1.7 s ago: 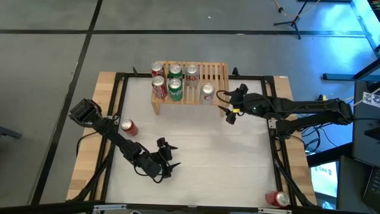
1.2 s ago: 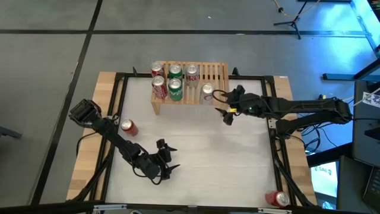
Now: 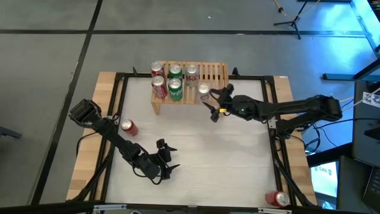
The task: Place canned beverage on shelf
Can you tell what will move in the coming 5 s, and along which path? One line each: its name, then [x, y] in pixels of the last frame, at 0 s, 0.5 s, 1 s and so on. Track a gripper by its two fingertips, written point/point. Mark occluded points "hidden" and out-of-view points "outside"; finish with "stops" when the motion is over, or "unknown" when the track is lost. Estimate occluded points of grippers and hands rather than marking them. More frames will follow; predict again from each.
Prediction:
silver soda can: [203, 93] [201, 92] [199, 92] [196, 92] [194, 92] stops
robot's left gripper: [178, 150]/[180, 164] [178, 150]/[180, 164] [178, 150]/[180, 164] [178, 150]/[180, 164] [178, 150]/[180, 164] [178, 150]/[180, 164] [178, 150]/[180, 164] [162, 134]/[166, 147] [139, 119]/[147, 129] [128, 117]/[138, 125] [122, 121]/[133, 128]
robot's right gripper: [203, 102]/[210, 90] [199, 98]/[206, 88] [199, 97]/[206, 87] [195, 97]/[203, 86] [193, 96]/[200, 85] [191, 94]/[199, 84] [203, 96]/[210, 84] [208, 134]/[209, 120] [208, 145]/[207, 131] stops

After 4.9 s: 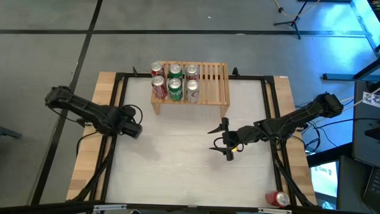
red soda can: hidden hidden hidden hidden [142, 137] [165, 147] [182, 156] [184, 157] [183, 156] stops
robot's left gripper: [123, 120]/[134, 128] [122, 122]/[133, 129] [127, 122]/[138, 131] [125, 124]/[136, 132] [135, 130]/[141, 139] [160, 138]/[161, 149] [180, 149]/[178, 160] [185, 148]/[181, 162] [172, 148]/[172, 163] [178, 152]/[180, 167] [177, 146]/[181, 160]
robot's right gripper: [209, 147]/[208, 133] [209, 147]/[207, 133] [208, 147]/[207, 133] [207, 147]/[206, 133] [206, 148]/[205, 134] [208, 151]/[206, 137] [207, 153]/[205, 139] [205, 153]/[203, 139] [201, 155]/[199, 141] [197, 162]/[194, 146] [191, 163]/[189, 148]

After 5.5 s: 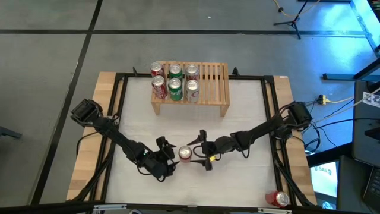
red soda can: [185, 154] [183, 155] [184, 154] [190, 148] [204, 134] [217, 97] [217, 82] [212, 82] stops
robot's left gripper: [176, 147]/[180, 161] [177, 148]/[180, 162] [177, 150]/[180, 164] [174, 159]/[177, 174] stops
robot's right gripper: [189, 160]/[187, 145] [182, 162]/[181, 147] [179, 160]/[178, 148] [183, 160]/[182, 146] [199, 140]/[200, 126] [211, 102]/[217, 89] [211, 84]/[217, 73] [206, 82]/[212, 72] [204, 83]/[210, 73] [211, 81]/[219, 67] [233, 112]/[238, 97]

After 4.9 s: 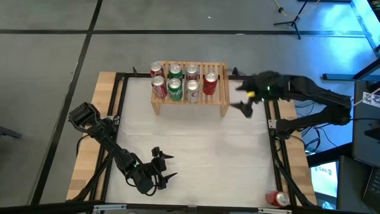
robot's left gripper: [174, 158]/[177, 173] [175, 158]/[178, 173] [180, 169]/[182, 185] [182, 172]/[183, 188] stops
robot's right gripper: [229, 102]/[235, 87] [246, 148]/[249, 133] [266, 186]/[270, 170] [276, 203]/[281, 185] [275, 203]/[281, 186] [275, 205]/[281, 188] [269, 199]/[271, 187] [247, 183]/[249, 171] [235, 175]/[236, 163] [233, 174]/[235, 162] [230, 172]/[232, 158]

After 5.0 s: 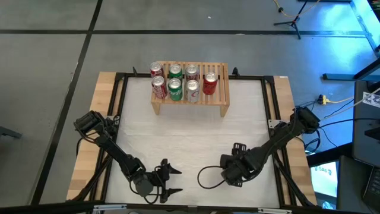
red soda can: hidden [232, 165] [232, 165] [232, 165] [232, 165] [232, 165] [232, 165] [232, 165] [231, 164] [224, 144] [215, 120]
robot's right gripper: [230, 172]/[232, 158] [238, 172]/[241, 157] [246, 172]/[250, 157] [247, 171]/[252, 157] [245, 167]/[249, 154] [243, 175]/[242, 160] [241, 172]/[241, 156] [236, 175]/[237, 159] [226, 170]/[228, 155] [220, 165]/[223, 152] [207, 126]/[213, 114]

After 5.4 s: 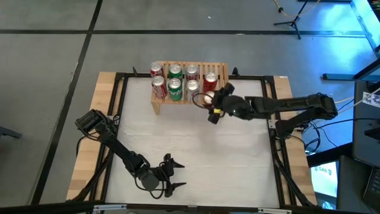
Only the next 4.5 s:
red soda can: [208, 101] [207, 97] [206, 92] stops
robot's left gripper: [185, 168]/[186, 183] [188, 161]/[190, 176] [188, 160]/[190, 175] [188, 161]/[190, 176] [188, 161]/[190, 176] [188, 161]/[190, 176] [189, 161]/[191, 176] [191, 159]/[192, 172] [189, 154]/[189, 154] [169, 139]/[169, 139]
robot's right gripper: [204, 104]/[210, 93] [203, 95]/[209, 85] [201, 94]/[207, 84] [201, 95]/[209, 82] [201, 91]/[209, 78] [203, 90]/[211, 78] [213, 90]/[221, 76] [224, 126]/[225, 120] [227, 132]/[227, 132] [227, 137]/[227, 136]

